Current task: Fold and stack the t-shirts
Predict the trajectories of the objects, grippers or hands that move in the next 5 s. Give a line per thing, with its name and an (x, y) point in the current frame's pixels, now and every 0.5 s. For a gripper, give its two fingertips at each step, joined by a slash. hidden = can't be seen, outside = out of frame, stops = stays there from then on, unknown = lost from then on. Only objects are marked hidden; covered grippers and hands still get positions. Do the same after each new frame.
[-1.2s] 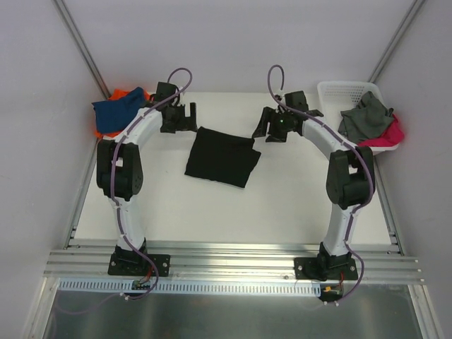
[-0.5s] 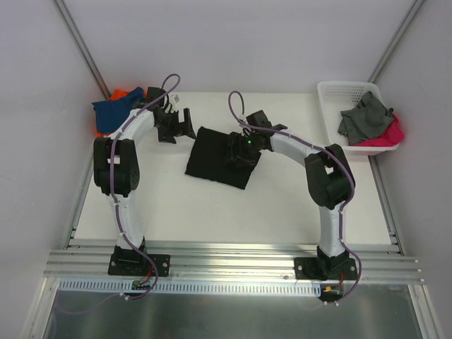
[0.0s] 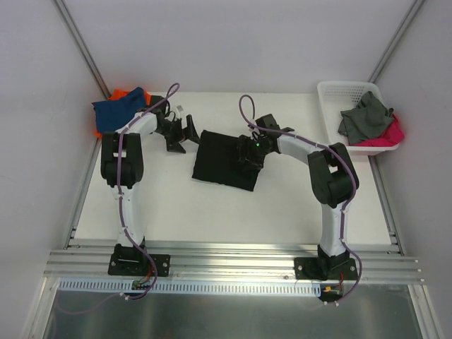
folded black t-shirt: (227, 160) (227, 160) (219, 154) (201, 140) (176, 122) (142, 112) (125, 107) (122, 107) (123, 116) (122, 118) (120, 119)
robot's left gripper: (186, 152)/(202, 143) (206, 164)/(217, 151) (214, 165)/(215, 164) (189, 144)/(191, 143) (162, 122)/(164, 121) (126, 108)/(128, 108) (107, 106)/(109, 106) (98, 104)/(100, 104) (84, 105)/(109, 102) (132, 97)/(158, 98) (185, 111)/(209, 116)
robot's right gripper: (232, 166)/(244, 170) (232, 166)/(244, 170) (232, 166)/(244, 170) (241, 156)/(253, 160) (245, 159)/(258, 163) (247, 163)/(259, 166) (248, 164)/(260, 167) (247, 164)/(259, 168) (245, 165)/(258, 169) (249, 158)/(264, 161) (282, 108)/(307, 110)

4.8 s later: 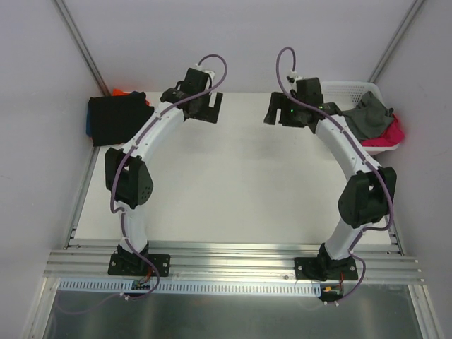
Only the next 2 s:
robot's right gripper: (266, 121)/(285, 123) (289, 124)/(314, 126) (291, 124)/(317, 125) (292, 124)/(318, 126) (295, 125)/(321, 126)

